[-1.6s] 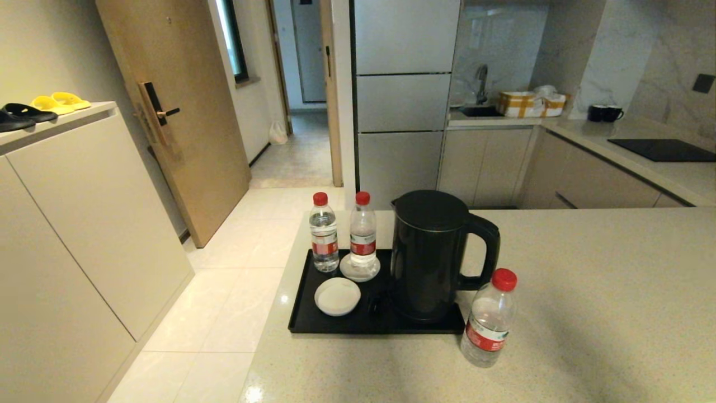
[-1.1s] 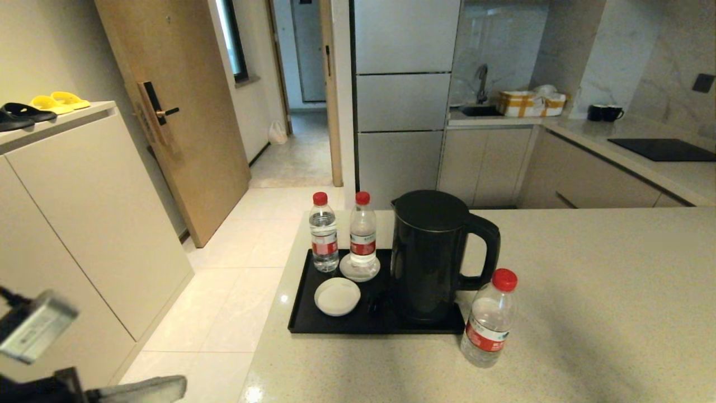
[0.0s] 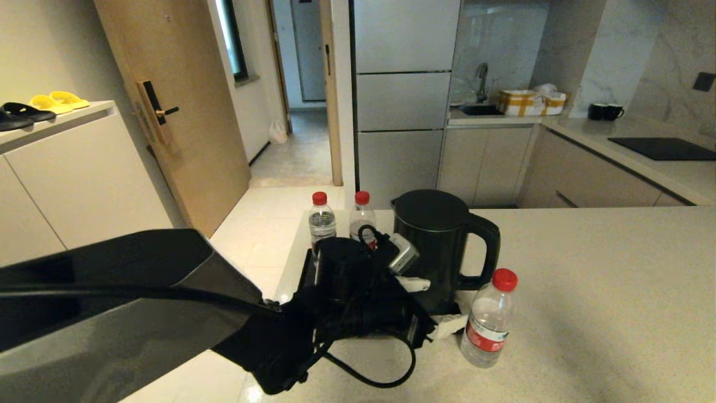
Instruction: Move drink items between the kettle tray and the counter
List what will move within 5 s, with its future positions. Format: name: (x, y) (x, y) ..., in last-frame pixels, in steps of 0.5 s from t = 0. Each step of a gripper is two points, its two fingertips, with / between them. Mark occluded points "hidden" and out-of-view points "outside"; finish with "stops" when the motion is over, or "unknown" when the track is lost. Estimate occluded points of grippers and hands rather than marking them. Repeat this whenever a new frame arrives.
clear water bottle with red cap: (489, 320) (489, 320) (489, 320) (492, 320) (491, 320) (489, 318) (487, 318) (475, 303) (347, 248) (278, 230) (321, 260)
robot's left gripper: (423, 283)/(462, 318) (439, 286)/(482, 324) (462, 297)/(510, 342) (470, 300)/(518, 345) (467, 297)/(514, 339) (469, 301)/(510, 338) (478, 308)/(500, 328) (471, 307)/(498, 329) (313, 225)/(339, 232) (258, 227)/(282, 230) (314, 255)/(335, 262)

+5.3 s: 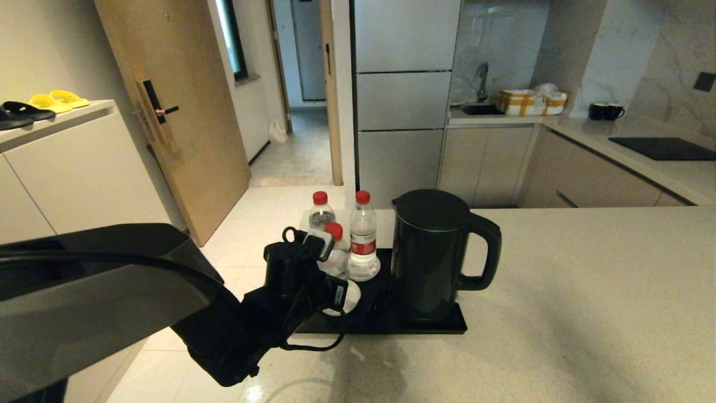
robot's left gripper: (323, 266)/(345, 274) (333, 276)/(354, 285) (333, 275)/(362, 288) (327, 266)/(366, 281) (312, 261)/(357, 279) (276, 264)/(320, 281) (149, 287)/(153, 287) outside outside outside outside

